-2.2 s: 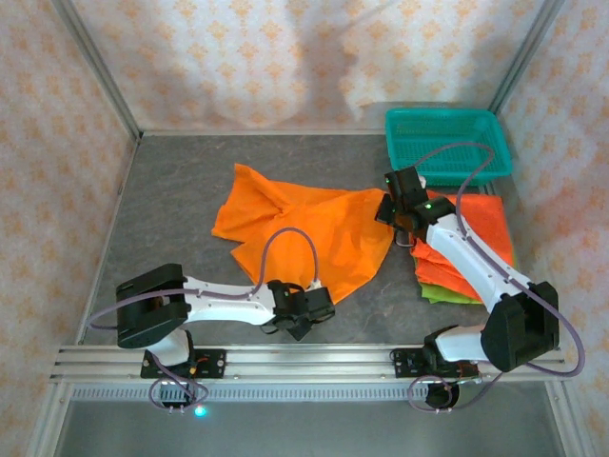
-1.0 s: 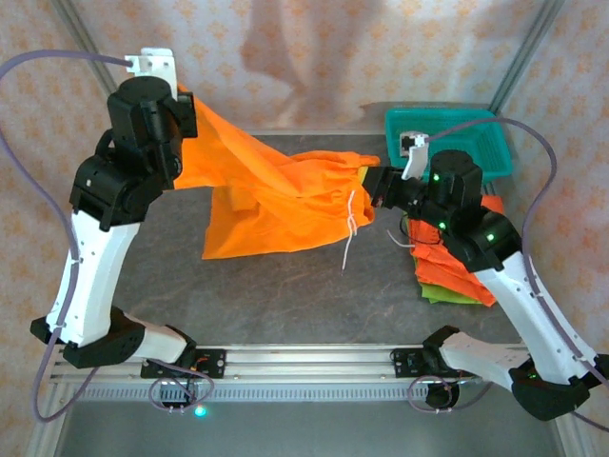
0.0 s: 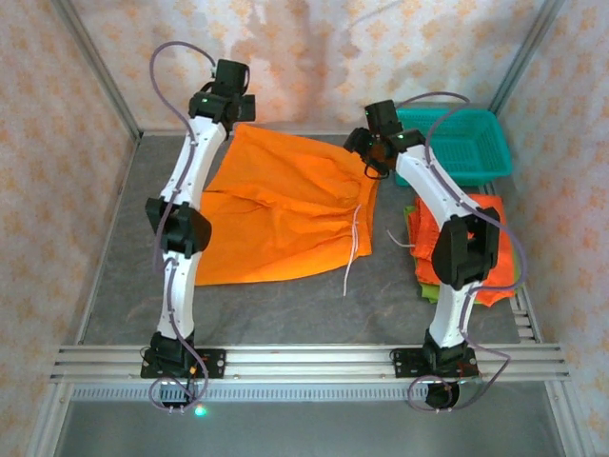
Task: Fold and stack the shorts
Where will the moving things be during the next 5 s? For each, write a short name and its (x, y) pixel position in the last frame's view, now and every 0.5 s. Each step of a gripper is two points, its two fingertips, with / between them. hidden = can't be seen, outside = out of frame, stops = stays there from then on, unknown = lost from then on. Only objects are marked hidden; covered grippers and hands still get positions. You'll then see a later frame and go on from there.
orange shorts with white drawstring: (280, 209) (280, 209) (280, 209) (280, 209) (280, 209) (278, 211) (277, 211) (277, 210) (277, 210) (276, 196) (273, 193)
robot's left gripper: (205, 106)/(240, 106) (179, 224)/(213, 210) (185, 287)/(206, 270) (191, 282)/(209, 266) (184, 286)/(198, 274) (187, 285)/(195, 279) (191, 269)/(191, 269) (193, 270)/(193, 270) (194, 270)/(194, 270) (185, 241)/(185, 241) (159, 209)/(159, 209)
robot's right gripper: (352, 146)/(373, 161) (337, 204)/(360, 217) (362, 237)/(377, 248) (363, 240)/(376, 250) (362, 239)/(374, 249) (362, 240)/(374, 249) (363, 242)/(373, 250) (359, 251)/(369, 259) (360, 259)/(365, 262) (364, 238)/(364, 238) (371, 216)/(371, 216)

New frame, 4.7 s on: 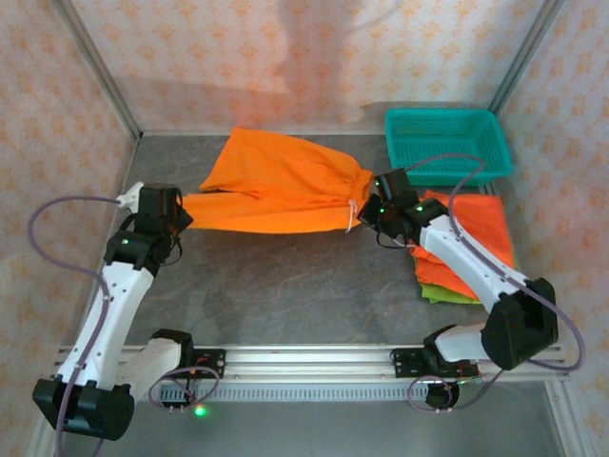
orange shorts with white drawstring: (276, 188) (270, 197) (270, 201) (269, 204) (270, 201) (279, 198) (279, 198) (280, 200) (279, 202) (278, 203) (278, 216)
robot's left gripper: (169, 216)/(169, 216) (153, 203)/(153, 203) (158, 180)/(158, 180) (179, 169)/(179, 169) (191, 146)/(191, 146) (185, 143)/(214, 127) (205, 185)/(232, 165) (198, 229)/(220, 207) (196, 231)/(218, 208) (208, 212)/(232, 190) (214, 237)/(238, 217)
robot's right gripper: (368, 217)/(368, 217) (371, 216)/(371, 216) (372, 210)/(372, 210) (372, 200)/(372, 201) (369, 190)/(369, 190) (362, 159)/(382, 179) (330, 154)/(351, 176) (337, 163)/(356, 186) (336, 165)/(355, 188) (327, 174)/(348, 197) (328, 202)/(349, 223)

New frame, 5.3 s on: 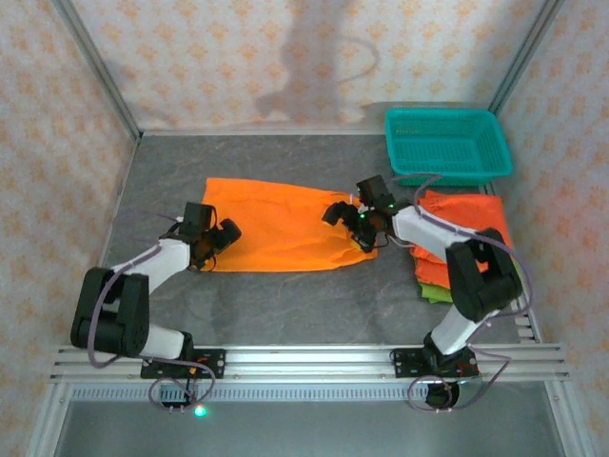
orange shorts with white drawstring: (279, 228) (279, 228) (280, 228) (275, 227) (270, 226) (284, 224) (290, 225) (289, 225) (287, 224) (288, 223) (292, 221)
robot's left gripper: (208, 253)/(233, 233) (199, 231)/(225, 213) (203, 232)/(229, 216) stops
robot's right gripper: (327, 222)/(351, 241) (364, 208)/(391, 221) (363, 228)/(382, 235) (354, 229)/(372, 234) (357, 228)/(357, 228) (371, 211)/(371, 211) (370, 210)/(379, 211) (371, 216)/(392, 220) (359, 208)/(381, 215) (359, 214)/(362, 215) (359, 213)/(361, 213)

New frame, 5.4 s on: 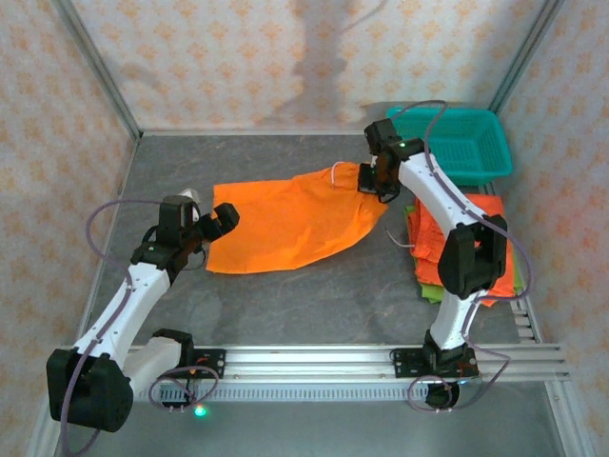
orange shorts with white drawstring: (295, 219) (323, 220) (337, 220) (329, 225) (328, 226) (327, 227) (321, 230) (315, 232) stops
robot's left gripper: (205, 228)/(232, 213) (208, 226)/(234, 210) (209, 225)/(235, 210) (264, 216)/(264, 216) (284, 228)/(284, 228) (285, 237)/(285, 237) (286, 237)/(286, 237) (252, 224)/(268, 212) (277, 195)/(295, 180) (286, 208)/(304, 192) (270, 212)/(289, 197)
robot's right gripper: (369, 190)/(370, 190) (397, 176)/(398, 176) (378, 169)/(380, 168) (358, 176)/(359, 175) (347, 186)/(349, 186) (333, 192)/(335, 192) (310, 208)/(312, 208) (289, 189)/(321, 194) (324, 190)/(349, 208) (326, 217)/(344, 241) (325, 222)/(340, 247)

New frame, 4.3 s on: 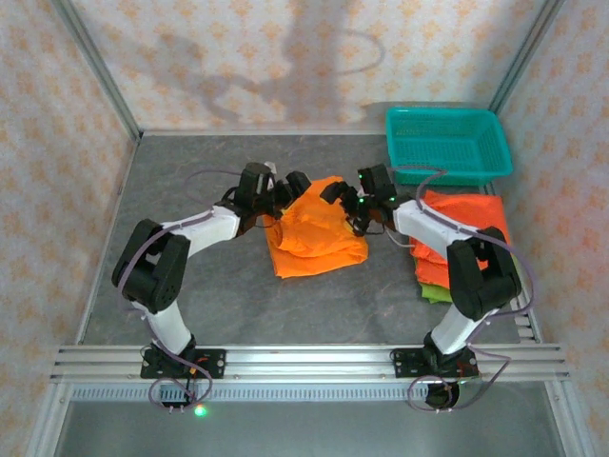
robot's left gripper: (292, 200)/(308, 183) (274, 217)/(291, 200) (277, 212)/(298, 200) (273, 251)/(295, 238) (270, 221)/(294, 212) (282, 236)/(307, 228) (282, 240)/(307, 233) (282, 239)/(307, 232) (282, 239)/(307, 232) (272, 227)/(298, 219) (260, 211)/(277, 206)
robot's right gripper: (324, 199)/(344, 222) (327, 221)/(340, 247) (335, 196)/(357, 215) (375, 207)/(403, 225) (370, 212)/(403, 220) (369, 201)/(403, 203) (364, 194)/(396, 200) (337, 210)/(364, 217) (333, 218)/(358, 227) (333, 212)/(359, 220) (328, 225)/(355, 229)

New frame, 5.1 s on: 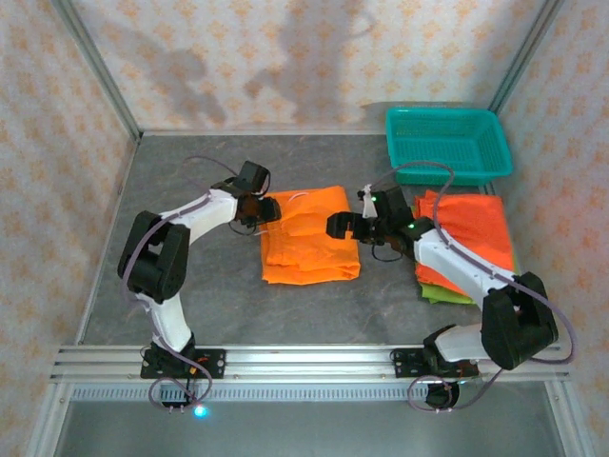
orange shorts with white drawstring: (310, 235) (310, 235) (306, 233) (298, 232) stops
robot's left gripper: (262, 218)/(275, 215) (269, 215)/(271, 215) (267, 198)/(267, 198) (253, 221)/(253, 221) (254, 215)/(254, 215) (255, 214)/(255, 214) (256, 214)/(256, 214) (255, 214)/(255, 214) (251, 212)/(255, 211) (217, 173)/(248, 164) (242, 209)/(273, 204)
robot's right gripper: (330, 227)/(357, 230) (333, 232)/(361, 236) (334, 232)/(362, 236) (337, 242)/(365, 246) (319, 245)/(347, 247) (264, 225)/(288, 235) (262, 228)/(263, 229) (263, 241)/(263, 241) (263, 242)/(263, 242) (251, 222)/(269, 230) (311, 216)/(338, 224)

